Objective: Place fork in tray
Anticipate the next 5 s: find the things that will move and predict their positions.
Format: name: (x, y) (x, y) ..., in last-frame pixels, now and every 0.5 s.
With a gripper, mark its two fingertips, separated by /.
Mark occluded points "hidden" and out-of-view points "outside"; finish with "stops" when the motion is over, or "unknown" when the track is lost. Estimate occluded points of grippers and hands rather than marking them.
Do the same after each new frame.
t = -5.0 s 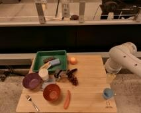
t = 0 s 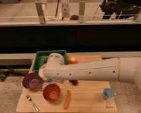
robot's right gripper: (68, 85)/(57, 73) (64, 86)/(52, 74) (62, 86)/(50, 75) (58, 84)/(53, 78) (55, 83)/(54, 81) (57, 88)/(49, 81) (49, 91)/(32, 88) (43, 92)/(26, 93) (41, 94)/(23, 98) (39, 97)/(22, 103) (39, 99)/(22, 107)

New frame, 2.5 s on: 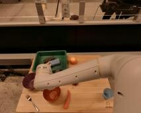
metal fork: (32, 103) (32, 103) (32, 103) (32, 103) (32, 103) (32, 103) (32, 101) (32, 100) (32, 98) (32, 96) (32, 95)
robot's right gripper: (57, 88)/(49, 81) (49, 91)/(32, 88) (43, 92)/(26, 93) (41, 94)/(23, 98) (39, 97)/(22, 103) (39, 99)/(22, 107) (35, 101)/(24, 107) (36, 100)/(25, 106) (34, 100)/(27, 105) (34, 100)/(29, 103) (32, 100)/(28, 102)

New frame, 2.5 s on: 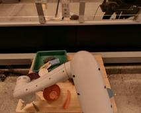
metal fork: (32, 103) (32, 101) (32, 100) (32, 98) (32, 96) (32, 95) (31, 93) (31, 92) (31, 90) (31, 88) (31, 87)
robot's right gripper: (39, 99)/(22, 107) (35, 101)/(24, 107) (36, 100)/(25, 106) (34, 100)/(27, 105) (34, 100)/(29, 103) (32, 100)/(28, 102) (30, 99)/(28, 100) (31, 97)/(27, 99) (30, 94)/(27, 96) (29, 89)/(28, 90) (31, 82)/(29, 83)

